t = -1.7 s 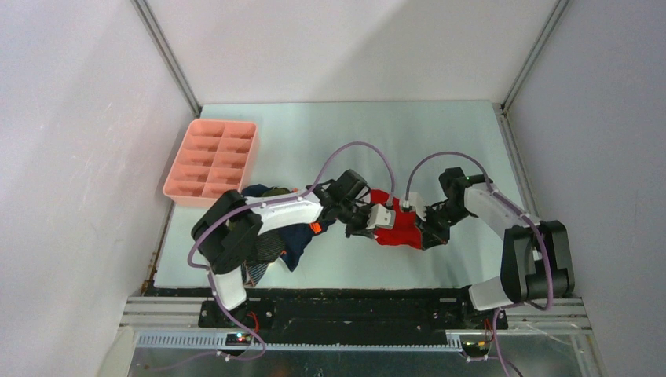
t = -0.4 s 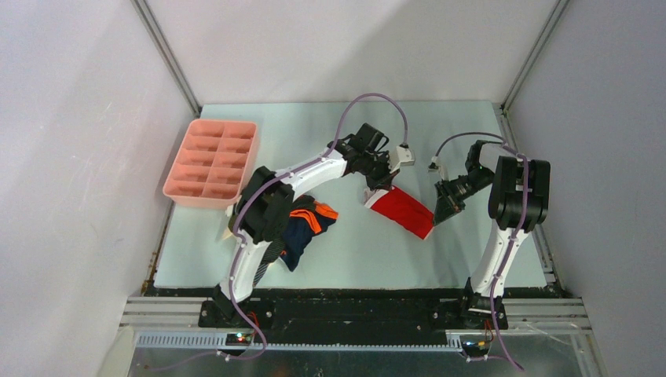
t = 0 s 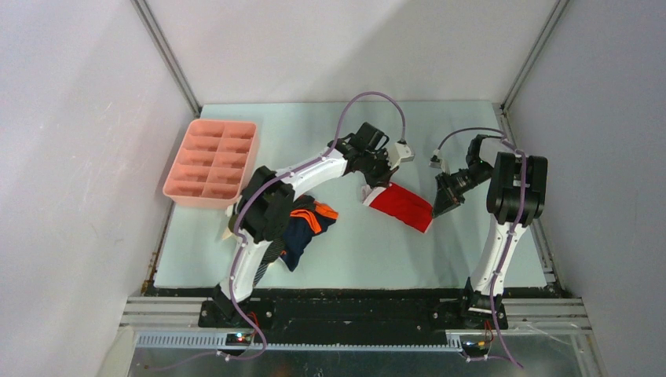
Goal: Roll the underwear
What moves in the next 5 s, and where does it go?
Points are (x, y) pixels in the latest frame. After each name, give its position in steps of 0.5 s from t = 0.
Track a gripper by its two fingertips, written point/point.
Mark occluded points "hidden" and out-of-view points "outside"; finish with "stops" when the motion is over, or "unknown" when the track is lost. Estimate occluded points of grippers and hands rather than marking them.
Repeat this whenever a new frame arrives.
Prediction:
robot's left gripper: (388, 185)/(388, 185) (383, 181)/(383, 181) (375, 216)/(375, 216) (380, 207)/(380, 207) (393, 190)/(393, 190) (390, 187)/(390, 187) (364, 147)/(380, 156) (339, 170)/(355, 177) (339, 180)/(355, 187) (341, 187)/(357, 194) (342, 180)/(360, 187)
robot's right gripper: (432, 216)/(432, 216) (431, 201)/(431, 201) (426, 231)/(426, 231) (432, 231)/(432, 231) (437, 229)/(437, 229) (434, 223)/(438, 226) (438, 195)/(454, 190) (425, 200)/(426, 200) (429, 212)/(429, 212) (430, 211)/(430, 211) (426, 173)/(434, 167)

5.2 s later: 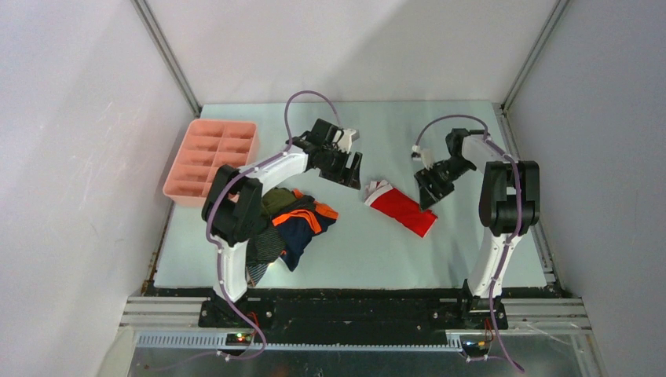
red underwear: (401, 208) (398, 209) (392, 208) (379, 206) (368, 204) (372, 204) (377, 204) (372, 199) (361, 194) (361, 193) (361, 186)
robot's left gripper: (342, 181)/(360, 187) (343, 182)/(360, 187) (346, 187)/(363, 189) (329, 203)/(347, 203) (350, 226)/(365, 223) (360, 225)/(374, 222) (372, 223)/(383, 221) (347, 206)/(364, 205) (353, 219)/(361, 217) (357, 217)/(357, 217) (365, 204)/(365, 204)
robot's right gripper: (421, 210)/(430, 203) (426, 220)/(431, 216) (413, 225)/(413, 225) (381, 228)/(382, 229) (376, 229)/(377, 230) (393, 222)/(395, 224) (394, 224)/(404, 228) (378, 225)/(378, 226) (373, 221)/(373, 221) (374, 210)/(384, 212) (367, 222)/(372, 201)

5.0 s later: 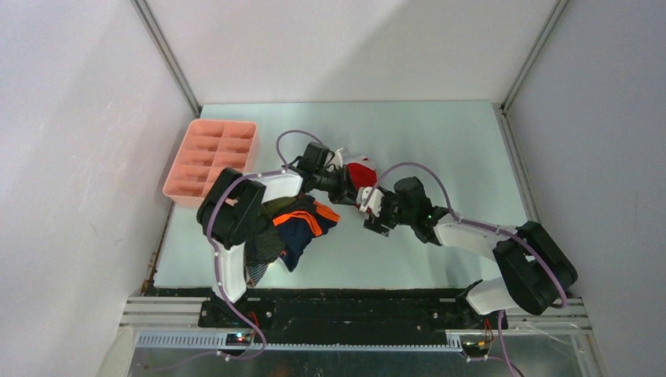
red underwear: (361, 186) (361, 186) (359, 185) (358, 187) (355, 201) (360, 211) (361, 214) (360, 215) (355, 215) stops
robot's left gripper: (365, 204)/(365, 204) (367, 207)/(367, 207) (363, 203)/(363, 203) (354, 202)/(363, 196) (331, 188)/(344, 199) (350, 213)/(358, 234) (361, 222)/(363, 229) (364, 232)/(364, 232) (359, 237)/(359, 237) (357, 234)/(357, 234) (353, 235)/(353, 235)
robot's right gripper: (367, 224)/(372, 202) (360, 217)/(364, 196) (360, 207)/(362, 196) (365, 200)/(365, 200) (362, 215)/(362, 215) (366, 229)/(366, 229) (365, 232)/(365, 232) (366, 235)/(366, 224) (373, 252)/(371, 226) (363, 246)/(360, 224) (363, 234)/(363, 234)

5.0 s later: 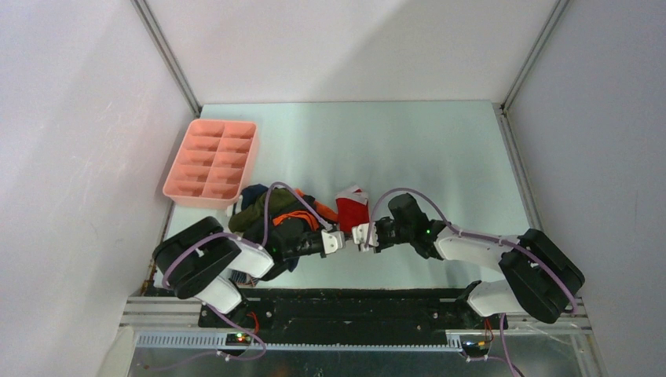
red underwear: (353, 212) (358, 226) (358, 229) (358, 229) (358, 227) (359, 225) (365, 222) (368, 218) (364, 216) (362, 213) (360, 213)
robot's left gripper: (353, 235)/(353, 235) (354, 235)/(354, 235) (353, 239)/(353, 239) (350, 233)/(352, 238) (347, 231)/(348, 248) (354, 236)/(355, 246) (363, 235)/(363, 235) (368, 227)/(368, 227) (367, 226)/(367, 226) (363, 220)/(363, 220) (336, 180)/(344, 182)
robot's right gripper: (363, 234)/(363, 234) (366, 241)/(366, 241) (366, 247)/(366, 247) (365, 243)/(365, 243) (362, 238)/(362, 238) (362, 238)/(362, 238) (360, 225)/(371, 229) (380, 230)/(387, 205) (371, 238)/(372, 217) (365, 221)/(365, 220) (359, 219)/(359, 218)

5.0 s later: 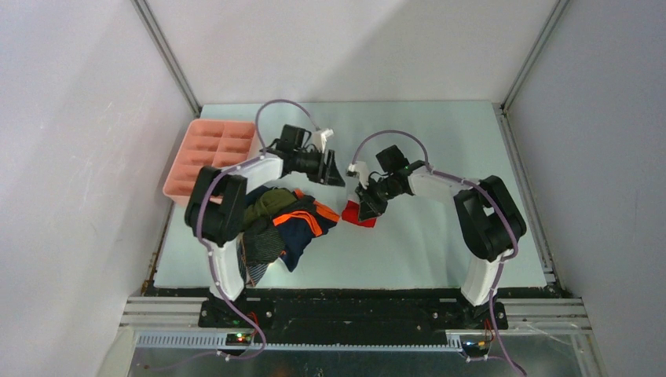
red underwear: (360, 212) (361, 215) (366, 216) (363, 216) (360, 216) (358, 218) (360, 217) (365, 211) (365, 220) (363, 230) (359, 229)
robot's left gripper: (338, 183)/(346, 185) (341, 191)/(347, 201) (356, 209)/(354, 224) (357, 222)/(350, 236) (353, 218)/(347, 233) (349, 213)/(343, 229) (351, 219)/(349, 222) (355, 216)/(355, 216) (360, 225)/(360, 225) (363, 234)/(363, 234) (361, 238)/(361, 238)
robot's right gripper: (359, 219)/(359, 218) (360, 219)/(361, 219) (367, 222)/(367, 223) (365, 221)/(366, 222) (356, 216)/(357, 216) (357, 217)/(357, 217) (357, 217)/(358, 218) (368, 193)/(381, 192) (410, 189)/(428, 173) (384, 249)/(384, 221) (367, 244)/(362, 224)

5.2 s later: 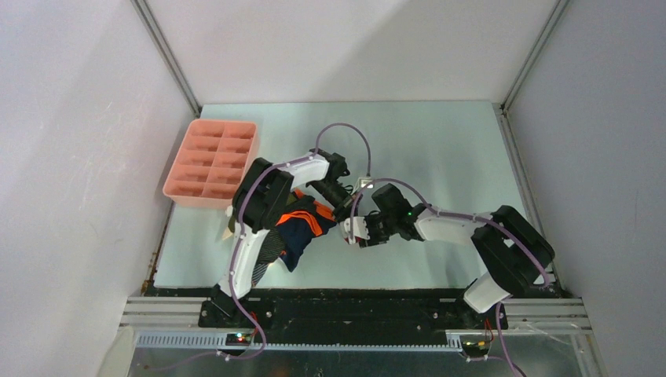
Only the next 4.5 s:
red underwear: (358, 228) (361, 204) (368, 166) (360, 148) (350, 144) (346, 139) (344, 137) (342, 136) (324, 139) (279, 160)
robot's left gripper: (358, 236)/(358, 236) (341, 186)/(346, 188) (337, 150)/(344, 148) (336, 140)/(340, 138) (339, 145)/(345, 141) (343, 139)/(348, 135) (347, 133)/(348, 132) (345, 132)/(345, 132) (337, 126)/(337, 127) (280, 156)/(283, 162)
robot's right gripper: (363, 239)/(361, 230) (361, 202)/(362, 199) (360, 167)/(361, 167) (358, 148)/(361, 148) (348, 150)/(351, 150) (342, 144)/(345, 143) (338, 143)/(340, 142) (337, 144)/(338, 143) (344, 169)/(348, 161) (387, 180)/(394, 167)

